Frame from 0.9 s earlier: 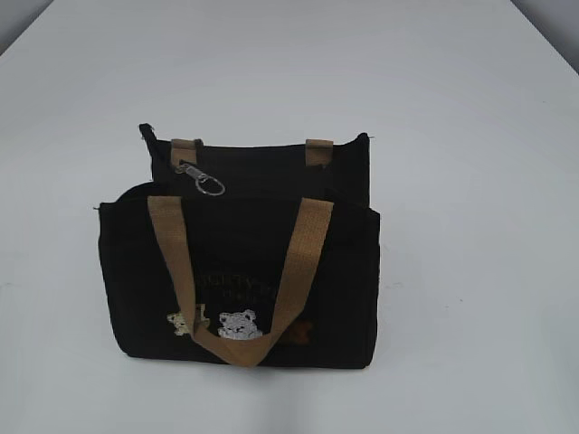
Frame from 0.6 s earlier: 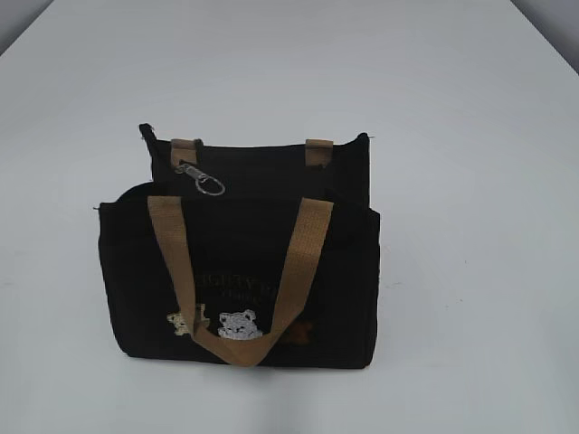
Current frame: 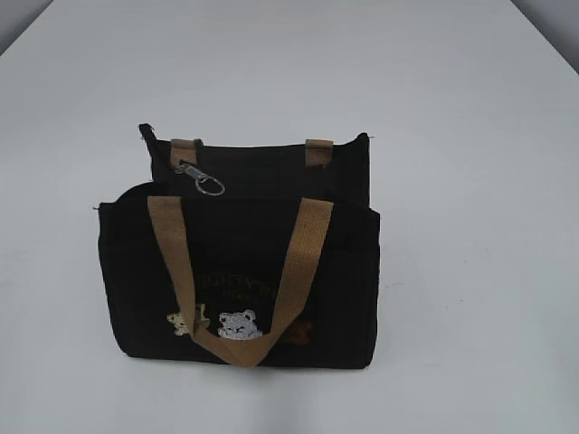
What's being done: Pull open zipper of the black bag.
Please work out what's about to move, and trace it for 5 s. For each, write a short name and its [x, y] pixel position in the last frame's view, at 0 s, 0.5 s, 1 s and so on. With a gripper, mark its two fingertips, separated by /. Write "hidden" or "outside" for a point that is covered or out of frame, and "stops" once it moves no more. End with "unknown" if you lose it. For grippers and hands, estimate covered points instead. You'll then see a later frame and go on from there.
black bag with tan handles: [242, 253] [242, 253] [242, 253] [243, 252] [243, 250] [246, 249] [254, 247] [255, 246] [254, 247] [256, 247] [259, 246]
robot's left gripper: outside outside outside [59, 165]/[87, 142] [164, 180]/[188, 164] [191, 157]/[191, 157] [190, 145]/[190, 145] [188, 147]/[188, 147] stops
robot's right gripper: outside outside outside [577, 304]/outside [379, 191]/[405, 136] [214, 213]/[239, 161] [193, 199]/[216, 159] [208, 195]/[217, 177] [216, 183]/[216, 183] [273, 155]/[273, 155] [396, 172]/[396, 172]

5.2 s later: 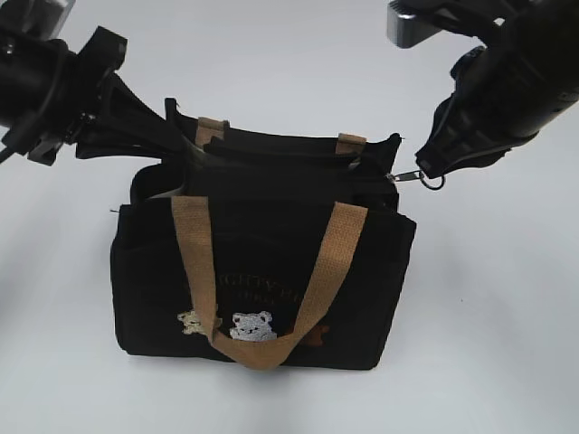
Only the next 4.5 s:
black bag with tan handles: [261, 246] [261, 247] [253, 251] [245, 254] stops
robot's left gripper: [187, 148]/[187, 148] [187, 149]/[187, 149] [89, 134]/[118, 127] outside stops
robot's right gripper: [430, 174]/[430, 174] [471, 188]/[471, 188] [507, 240]/[559, 215] outside outside stops

